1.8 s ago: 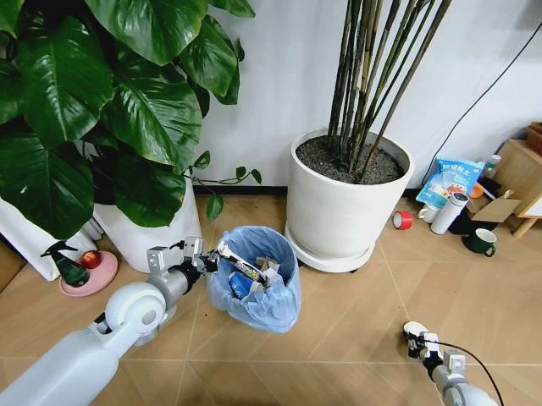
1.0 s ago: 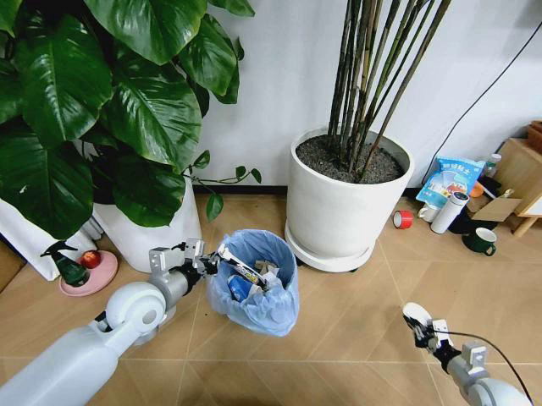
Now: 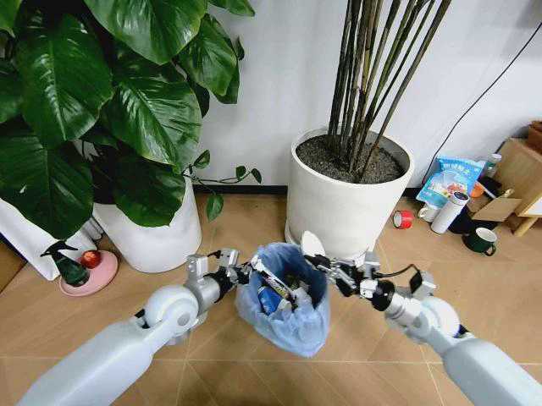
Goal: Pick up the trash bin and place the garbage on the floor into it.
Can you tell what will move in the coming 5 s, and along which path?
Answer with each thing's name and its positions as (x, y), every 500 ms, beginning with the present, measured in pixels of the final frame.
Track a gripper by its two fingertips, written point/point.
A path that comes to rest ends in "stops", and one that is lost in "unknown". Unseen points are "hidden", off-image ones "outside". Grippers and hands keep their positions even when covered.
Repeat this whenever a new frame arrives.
trash bin with blue liner: (283, 299) (292, 293) (294, 291) (292, 292) (292, 290) (297, 282) (293, 282) (265, 282) (228, 302) (215, 293) (213, 296)
white round lid: (313, 247) (304, 253) (306, 258) (315, 262) (319, 269) (314, 283) (308, 285) (281, 285) (244, 304) (233, 295) (230, 298)
robot's left gripper: (250, 265)/(250, 265) (269, 256)/(269, 256) (268, 256)/(268, 256) (267, 258)/(267, 258) (265, 256)/(265, 256) (270, 253)/(270, 253) (266, 247)/(266, 247) (239, 250)/(240, 250) (198, 271)/(198, 271) (186, 264)/(187, 264) (182, 271)/(182, 271)
robot's right gripper: (318, 258)/(318, 258) (295, 262)/(295, 262) (299, 258)/(295, 266) (303, 255)/(293, 275) (321, 259)/(312, 285) (321, 261)/(313, 289) (340, 255)/(331, 280) (350, 260)/(340, 285) (400, 264)/(381, 279) (455, 273)/(427, 277) (451, 274)/(420, 273)

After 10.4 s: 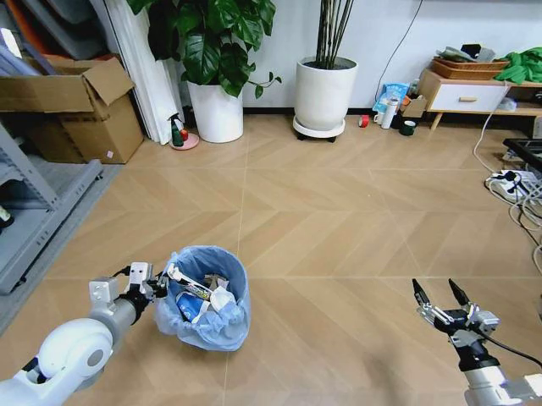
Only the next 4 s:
trash bin with blue liner: (203, 298) (201, 299) (188, 277) (180, 275) stops
white round lid: (222, 299) (220, 299) (203, 280) (195, 278) stops
robot's left gripper: (172, 272)/(172, 272) (172, 272)/(172, 272) (162, 267)/(162, 267) (146, 258)/(146, 258) (139, 264)/(147, 262) (112, 255)/(139, 249) (122, 259)/(156, 255) stops
robot's right gripper: (447, 281)/(417, 282) (447, 281)/(417, 282) (446, 281)/(416, 283) (452, 284)/(422, 285) (458, 288)/(426, 289) (468, 283)/(432, 282) (451, 234)/(418, 234) (422, 233)/(392, 234) (423, 232)/(392, 233)

